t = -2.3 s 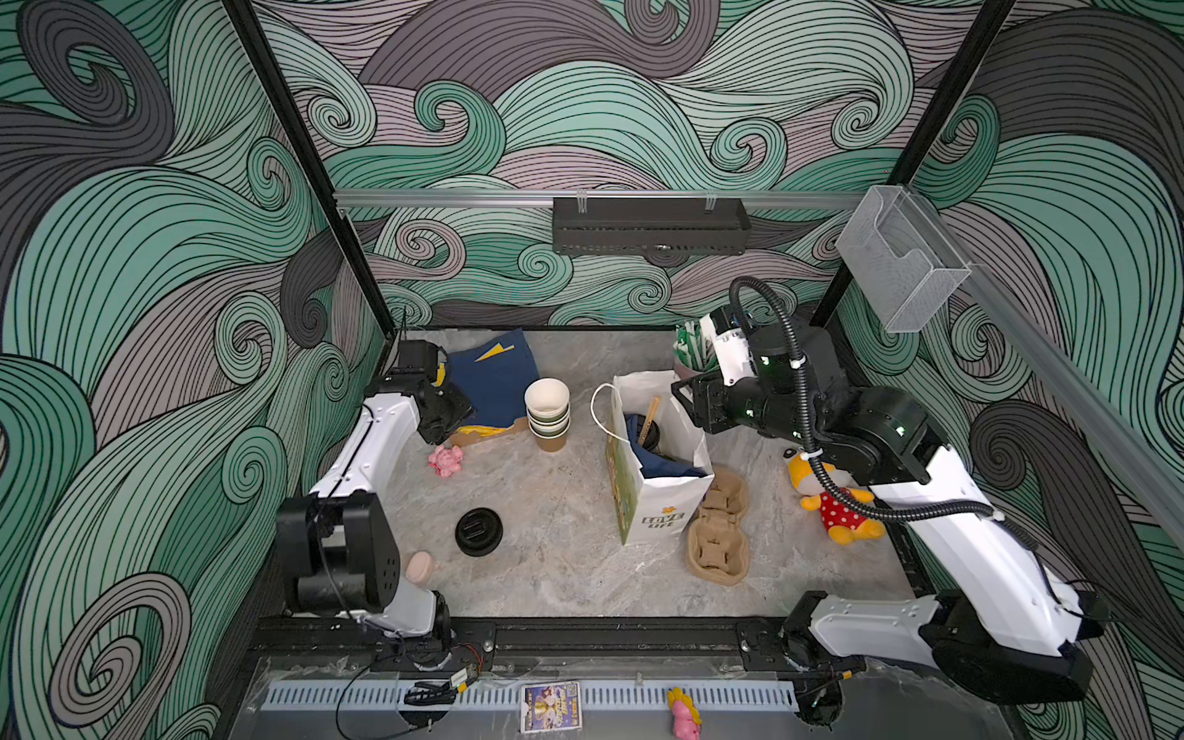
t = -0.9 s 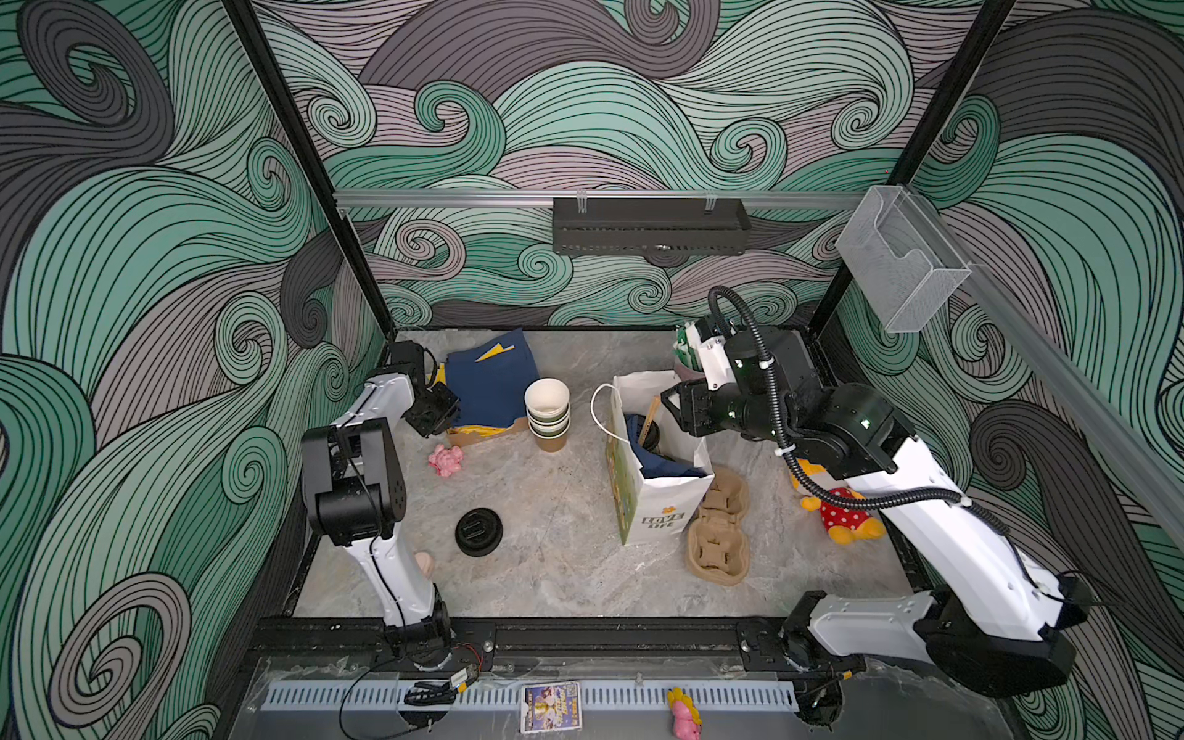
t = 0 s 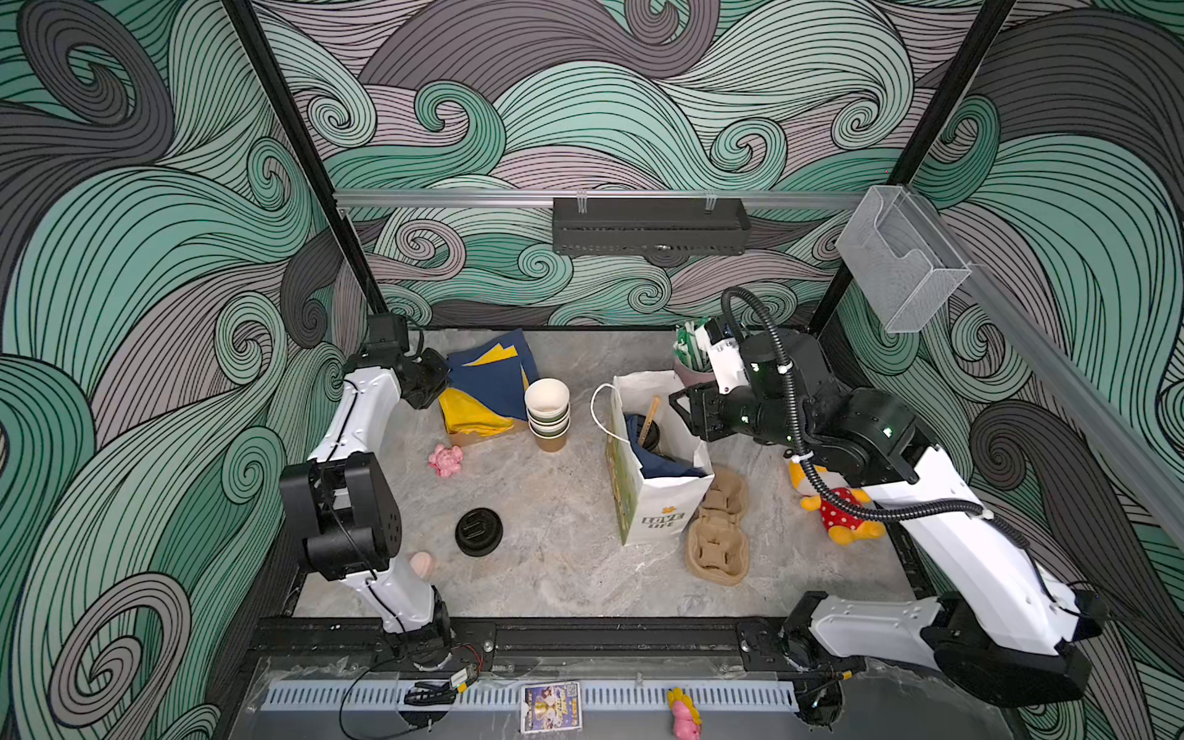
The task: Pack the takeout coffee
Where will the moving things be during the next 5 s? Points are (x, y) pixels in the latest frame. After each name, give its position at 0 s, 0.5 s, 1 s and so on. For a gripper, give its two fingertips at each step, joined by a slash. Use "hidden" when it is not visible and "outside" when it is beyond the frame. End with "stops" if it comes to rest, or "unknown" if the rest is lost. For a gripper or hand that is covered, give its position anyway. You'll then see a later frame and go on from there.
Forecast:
dark blue napkin: (488, 383) (450, 388) (450, 431) (448, 453) (444, 450) (523, 426) (553, 413) (539, 407) (516, 403) (504, 413) (501, 423)
robot's left gripper: (449, 382)/(450, 381) (431, 355)/(432, 354) (431, 409)/(431, 408) (434, 443)/(434, 442) (416, 452)/(426, 431) (377, 418)/(416, 392) (451, 394)/(474, 391) (482, 399)/(494, 407) (491, 409)/(495, 412) (478, 406)/(478, 406) (472, 413)/(472, 413)
robot's right gripper: (670, 399)/(694, 392) (608, 397)/(627, 380) (484, 441)/(502, 414) (461, 473)/(469, 455) (460, 470)/(461, 469) (517, 428)/(518, 427) (552, 396)/(552, 396) (498, 379)/(498, 379) (477, 378)/(477, 377) (514, 385)/(534, 369) (592, 450)/(607, 405)

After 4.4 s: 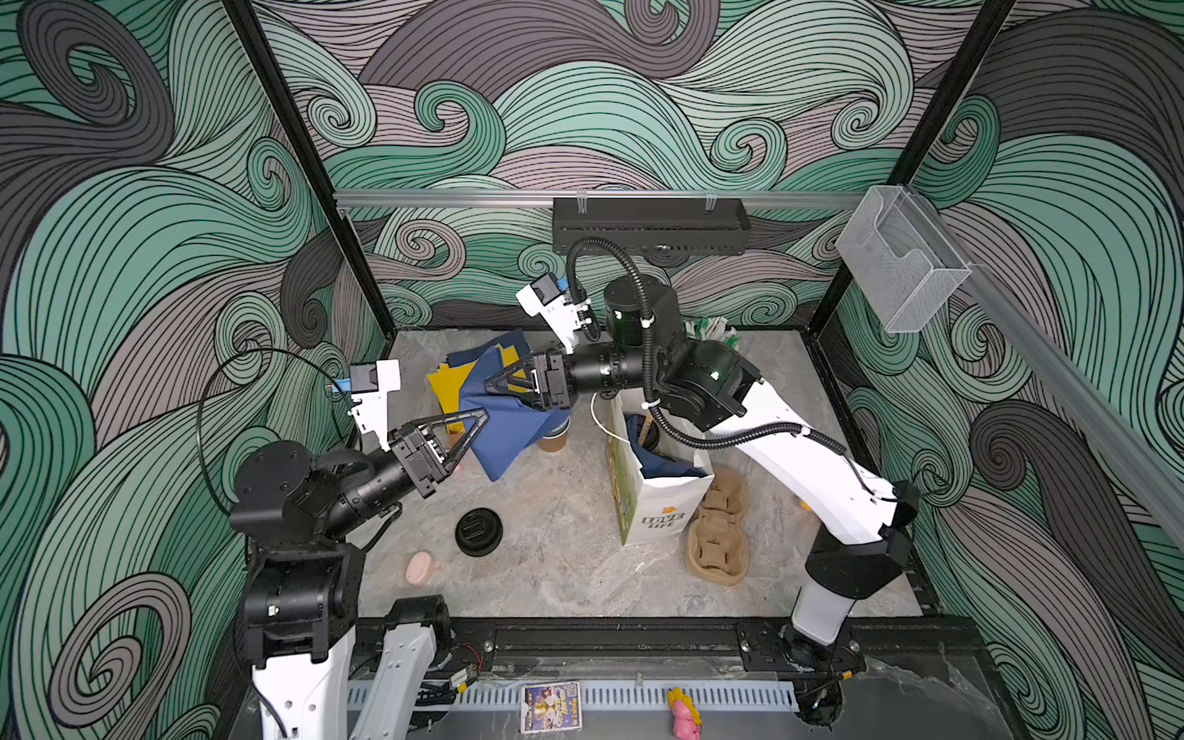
dark blue napkin: (505, 411) (502, 421) (499, 431) (492, 440) (484, 444) (503, 438) (574, 422) (603, 430) (632, 438) (655, 445) (656, 443)
robot's left gripper: (484, 409)/(484, 409) (470, 413)/(470, 412) (484, 418)/(484, 417) (487, 426)/(488, 425) (490, 427)/(490, 427) (487, 429)/(495, 408) (457, 406)/(476, 387) (473, 423)/(493, 399) (470, 431)/(490, 408) (467, 433)/(488, 407) (458, 437)/(481, 408)
robot's right gripper: (488, 384)/(503, 375) (602, 434)/(619, 391) (559, 461)/(572, 412) (491, 477)/(503, 423) (479, 460)/(490, 424) (497, 451)/(498, 449) (622, 414)/(623, 413) (658, 415)/(659, 414) (670, 434)/(672, 434) (658, 454)/(660, 454) (638, 453)/(671, 442)

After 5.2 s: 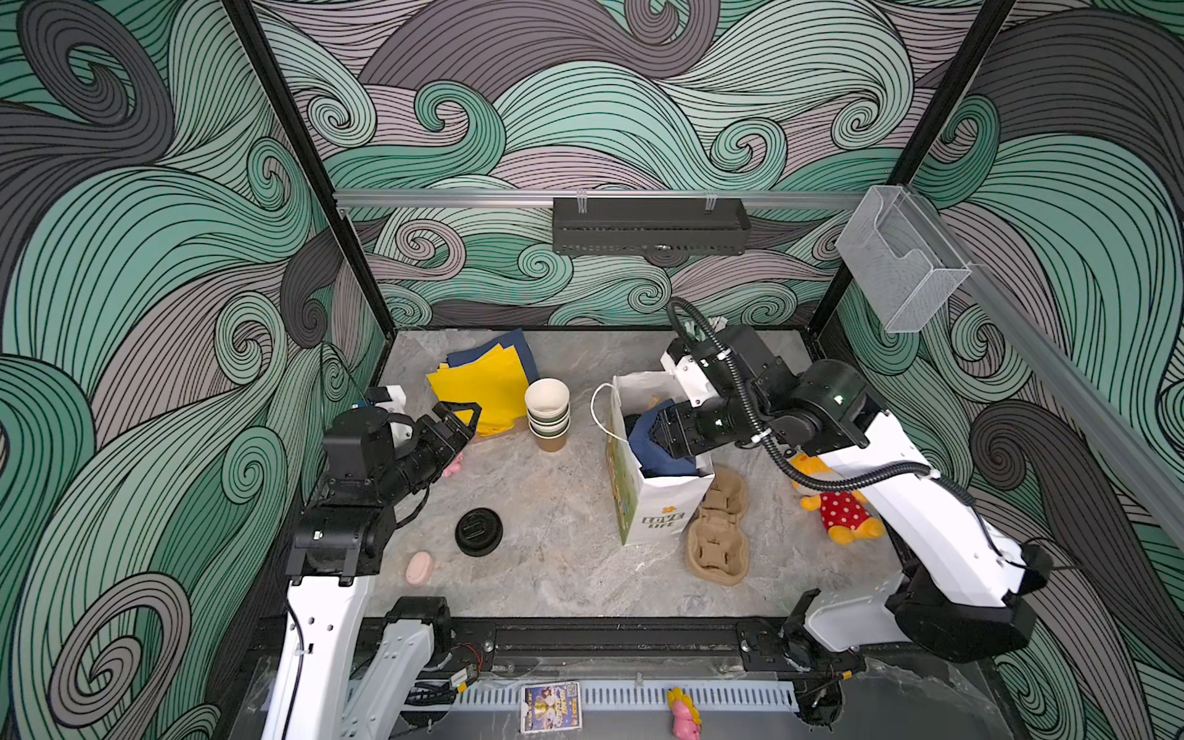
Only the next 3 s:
robot's left gripper: (456, 436)/(480, 407) (459, 440)/(482, 410) (443, 454)/(468, 422) (394, 451)/(429, 420) (391, 471)/(434, 450) (422, 442)/(462, 433) (420, 434)/(463, 424)
robot's right gripper: (651, 435)/(684, 424) (646, 451)/(658, 447) (639, 453)/(670, 444) (744, 372)/(796, 365) (761, 454)/(805, 459) (740, 434)/(782, 438) (733, 419)/(777, 421)

